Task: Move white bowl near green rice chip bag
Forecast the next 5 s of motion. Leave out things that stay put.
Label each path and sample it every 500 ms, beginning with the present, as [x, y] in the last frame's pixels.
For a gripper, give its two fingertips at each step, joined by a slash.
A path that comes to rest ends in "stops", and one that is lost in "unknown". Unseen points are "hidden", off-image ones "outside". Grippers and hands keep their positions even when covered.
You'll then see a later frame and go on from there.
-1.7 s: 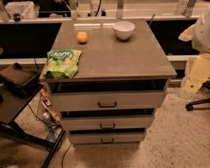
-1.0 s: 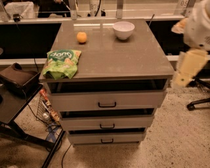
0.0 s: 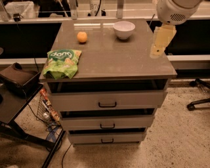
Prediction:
robot gripper: [155, 57]/[153, 2] [154, 52]/[154, 3] [153, 48]/[153, 4] [152, 46]/[152, 6] [148, 44]/[149, 6] [145, 43]/[146, 7] [141, 44]/[142, 8] [136, 46]/[137, 10] [133, 48]/[132, 12] [130, 47]/[127, 18] [127, 42]/[125, 28]

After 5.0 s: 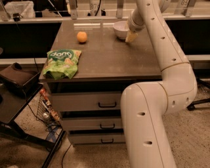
white bowl: [124, 30] [125, 29] [127, 27] [128, 25] [129, 19] [130, 12] [131, 4] [130, 2] hidden hidden [126, 17]
robot gripper: [127, 42]/[125, 28] [125, 39]/[126, 30] [126, 36]/[127, 29] [128, 34]/[128, 27] [130, 28]/[131, 20] [133, 21]/[133, 12] [135, 13]/[136, 4] [134, 11]/[135, 1] outside outside [135, 35]/[133, 23]

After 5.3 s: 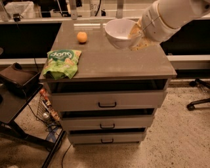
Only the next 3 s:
white bowl: [122, 33] [115, 38] [106, 44] [100, 53] [98, 56] stops
robot gripper: [131, 49]/[128, 37] [123, 53]/[120, 42] [115, 57]/[112, 47] [108, 67]/[105, 58] [105, 70]/[103, 61] [106, 71]/[101, 59] [108, 75]/[96, 52]

